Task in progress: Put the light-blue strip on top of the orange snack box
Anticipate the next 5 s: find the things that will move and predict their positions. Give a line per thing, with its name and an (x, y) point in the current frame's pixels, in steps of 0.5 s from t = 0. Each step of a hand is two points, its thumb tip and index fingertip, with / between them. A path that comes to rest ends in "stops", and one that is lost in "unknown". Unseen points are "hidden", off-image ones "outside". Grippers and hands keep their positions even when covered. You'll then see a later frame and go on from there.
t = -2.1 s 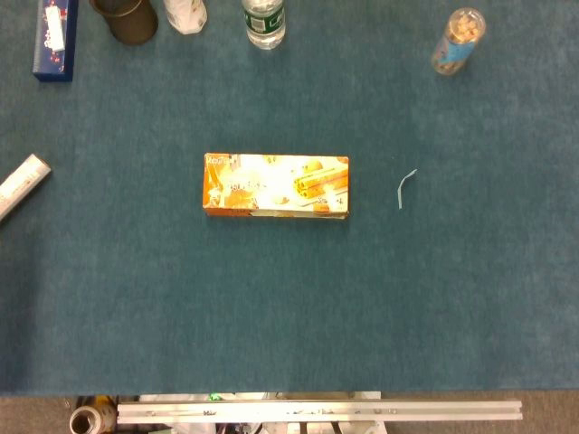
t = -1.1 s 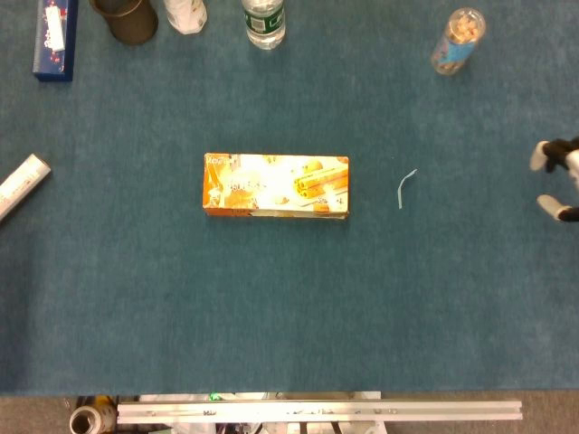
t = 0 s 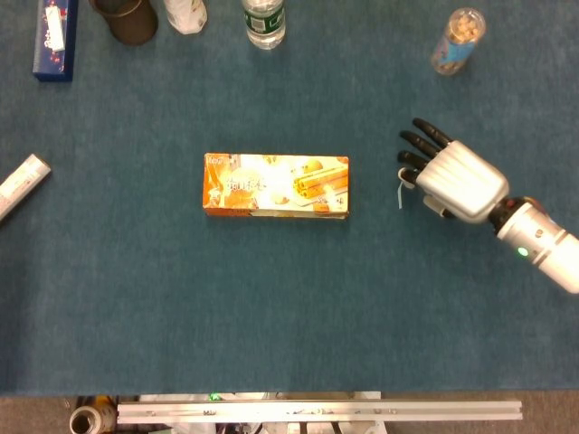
light-blue strip: (403, 186) (403, 186) (403, 186) (404, 188) (388, 182) (362, 169) (320, 180) (300, 188) stops
white five-fingered robot hand: (426, 199)/(411, 186) (413, 198)/(398, 187) (407, 197)/(394, 189) (403, 197)/(396, 193) (385, 190)/(380, 188) (355, 179)/(351, 176) (315, 184)/(311, 181) (302, 190)/(293, 183) (302, 184)/(282, 164) (325, 161)/(306, 143) (353, 151)/(340, 152)

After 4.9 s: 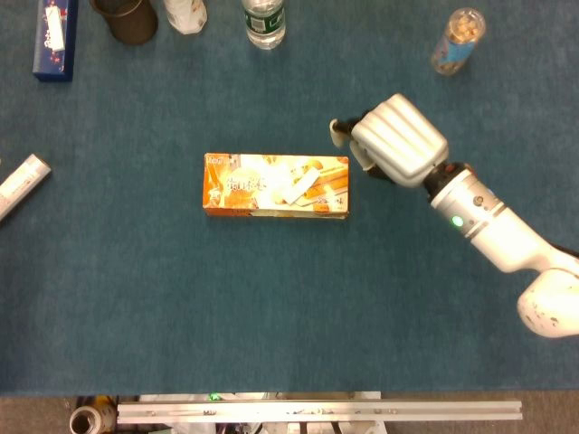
white five-fingered robot hand: (353, 146)/(339, 146) (354, 173)/(344, 177) (329, 177)/(321, 183) (325, 172)/(317, 175) (326, 171)/(317, 175) (322, 169)/(313, 173) (320, 166)/(313, 171) (318, 163)/(308, 167) (317, 168)/(308, 173) (318, 163)/(309, 167) (322, 161)/(315, 165)

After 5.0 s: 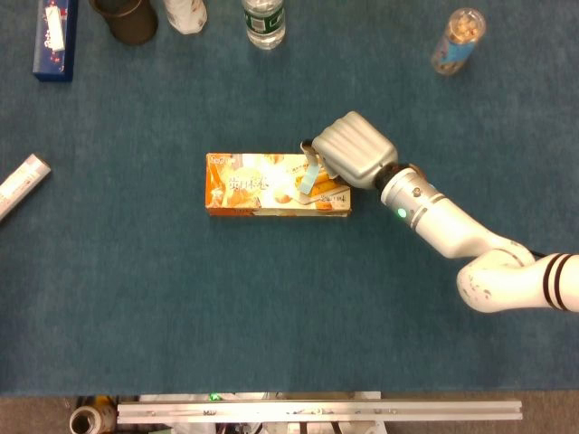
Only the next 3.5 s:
white five-fingered robot hand: (322, 161)/(315, 165) (325, 168)/(318, 173) (326, 166)/(318, 171) (325, 167)/(318, 172) (325, 163)/(317, 167) (324, 160)/(315, 164) (369, 142)/(356, 141) (436, 118)/(418, 108)

